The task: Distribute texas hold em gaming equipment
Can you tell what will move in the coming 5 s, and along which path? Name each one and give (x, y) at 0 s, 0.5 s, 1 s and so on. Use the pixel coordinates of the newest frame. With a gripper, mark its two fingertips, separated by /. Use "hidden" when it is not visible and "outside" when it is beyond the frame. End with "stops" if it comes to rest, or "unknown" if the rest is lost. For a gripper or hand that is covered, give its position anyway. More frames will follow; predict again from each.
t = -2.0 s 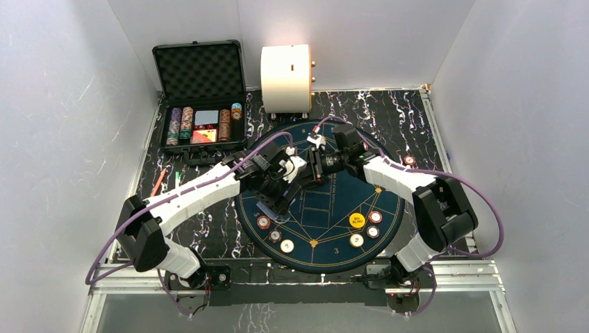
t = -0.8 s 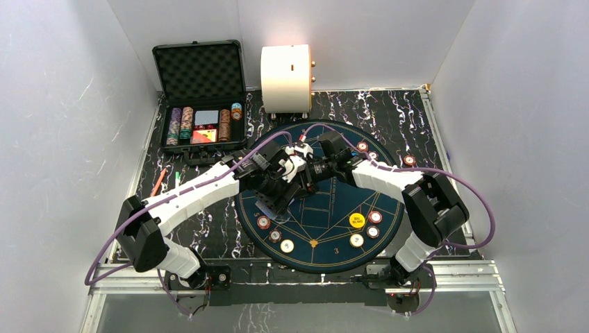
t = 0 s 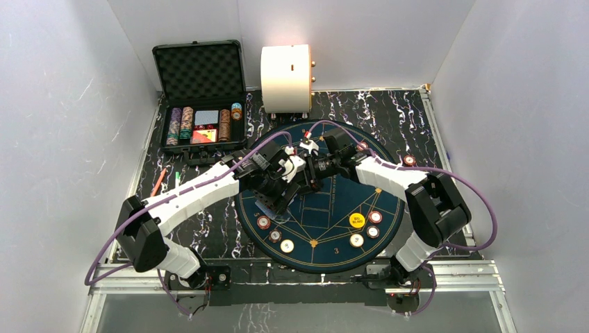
blue-backed playing card: (291, 191) (291, 190) (291, 190) (291, 190) (292, 188) (294, 187) (308, 179) (324, 159) (330, 146) (334, 144) (338, 142)
deck of blue-backed cards: (290, 193) (289, 192) (289, 191) (289, 191) (290, 191) (291, 190) (288, 191) (280, 190) (278, 188) (282, 187) (286, 186)
left gripper: (281, 210)/(296, 190) (281, 209)/(296, 189) (281, 209)/(296, 189) (281, 209)/(296, 189) (282, 208)/(298, 188) (283, 207)/(299, 187) (280, 208)/(295, 188) (274, 207)/(288, 187) (272, 205)/(286, 184) (275, 203)/(290, 183) (278, 202)/(294, 182)
right gripper: (295, 189)/(299, 192) (296, 188)/(300, 191) (297, 187)/(300, 191) (297, 189)/(299, 192) (299, 188)/(301, 191) (302, 187)/(304, 189) (320, 179)/(321, 181) (335, 158)/(336, 160) (334, 144)/(335, 147) (326, 144)/(329, 148) (318, 143)/(323, 149)

